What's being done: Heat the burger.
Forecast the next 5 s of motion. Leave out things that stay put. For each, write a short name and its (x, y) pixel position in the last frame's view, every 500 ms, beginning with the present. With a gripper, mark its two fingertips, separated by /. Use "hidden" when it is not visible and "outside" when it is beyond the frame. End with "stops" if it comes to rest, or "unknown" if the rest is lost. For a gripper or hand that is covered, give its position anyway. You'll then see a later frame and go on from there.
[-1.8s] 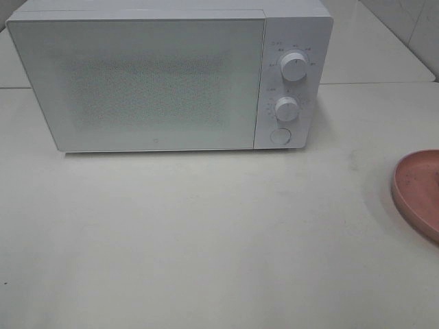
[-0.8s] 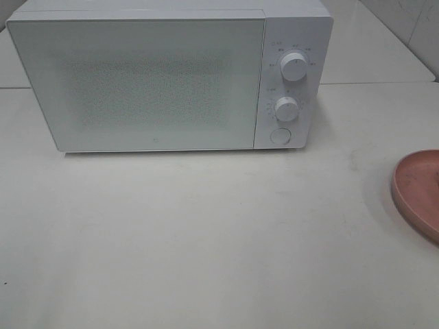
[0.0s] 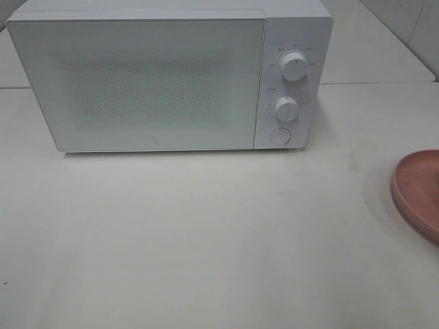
black robot gripper: outside (433, 132)/(435, 134) (409, 109)/(412, 108) (366, 97)/(371, 95) (334, 115)/(339, 113) (304, 149)/(309, 147) (304, 149)/(309, 146) (312, 140)/(317, 136) (311, 146)/(312, 141) (309, 157)/(309, 152) (295, 155)/(295, 150)

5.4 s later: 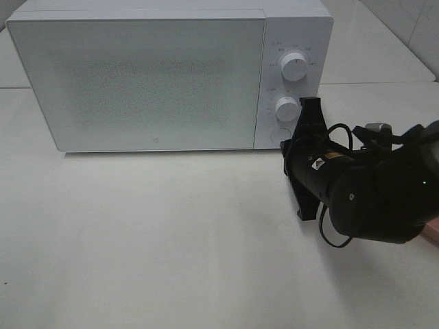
white microwave door: (146, 85) (146, 85) (146, 85) (146, 85) (145, 89) (131, 112) (93, 144) (70, 155) stops
black robot gripper: (284, 148)/(284, 143) (281, 145)/(281, 140) (279, 142)/(279, 137) (276, 138)/(276, 134) (276, 138)/(276, 133) (276, 136)/(276, 132) (276, 137)/(276, 132) (277, 138)/(277, 133) (280, 150)/(280, 146) (279, 185)/(282, 182) (310, 198)/(319, 197)

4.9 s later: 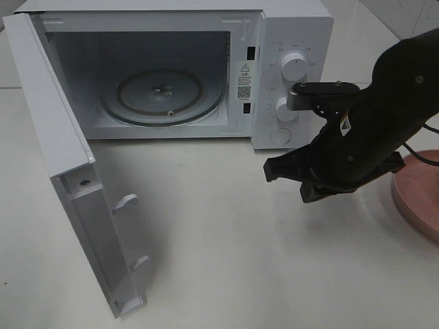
pink plate: (438, 196) (438, 196) (438, 196) (438, 196) (438, 196) (438, 196) (438, 196) (438, 195) (438, 192) (438, 184) (438, 177)
black robot gripper: (304, 199)/(309, 199) (335, 193)/(358, 188) (366, 188)/(406, 177) (388, 189)/(438, 177) (381, 209)/(438, 193) (377, 223)/(433, 208) (387, 226)/(423, 215) (404, 218)/(414, 211) (409, 216)/(417, 208) (412, 211)/(420, 202) (409, 206)/(417, 197)

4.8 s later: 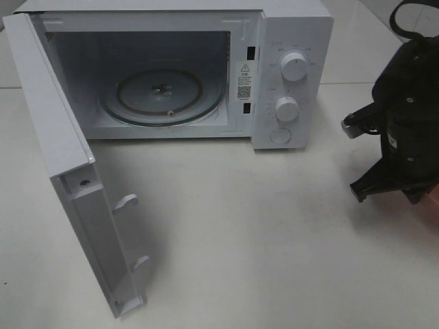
pink plate: (438, 177) (438, 177) (438, 182) (427, 187) (403, 194) (370, 188) (345, 174) (292, 170) (253, 160) (222, 159) (208, 150)
burger: hidden hidden hidden (425, 154) hidden (375, 150) (351, 131) (294, 132) (253, 119) (216, 123) (199, 114)
black robot gripper: (414, 203)/(421, 195) (402, 210)/(409, 202) (400, 218)/(407, 209) (389, 232)/(394, 221) (371, 243)/(373, 231) (351, 236)/(352, 224) (333, 220)/(333, 207) (298, 212)/(298, 200) (272, 199)/(272, 187) (251, 195)/(251, 183) (246, 182)/(247, 171)

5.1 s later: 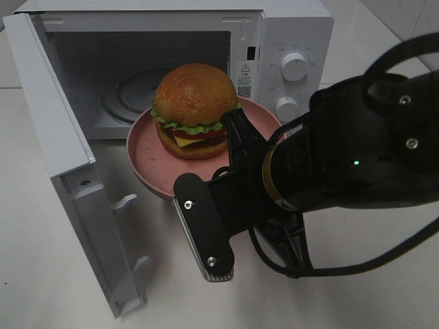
pink plate: (206, 147) (215, 165) (209, 155) (195, 148) (180, 141) (164, 128) (157, 115) (155, 104) (157, 95) stops
burger: (196, 111) (202, 134) (199, 123) (188, 116) (174, 109) (159, 97) (152, 86) (149, 77) (151, 69) stops
black robot gripper: (246, 180)/(247, 168) (259, 187)/(261, 175) (255, 174)/(257, 163) (240, 166)/(242, 155) (223, 160)/(225, 149) (201, 146)/(203, 136) (186, 133)/(188, 123) (176, 122)/(178, 113) (172, 113)/(174, 104) (168, 108)/(170, 99) (169, 114)/(170, 95)

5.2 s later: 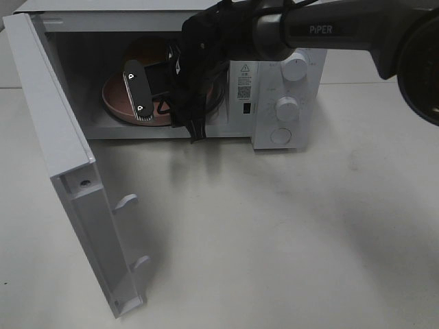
black robot gripper: (170, 118)/(171, 94) (187, 132)/(191, 96) (205, 146)/(210, 98) (227, 160)/(237, 105) (265, 167)/(281, 120) (330, 183)/(344, 139) outside outside outside outside outside

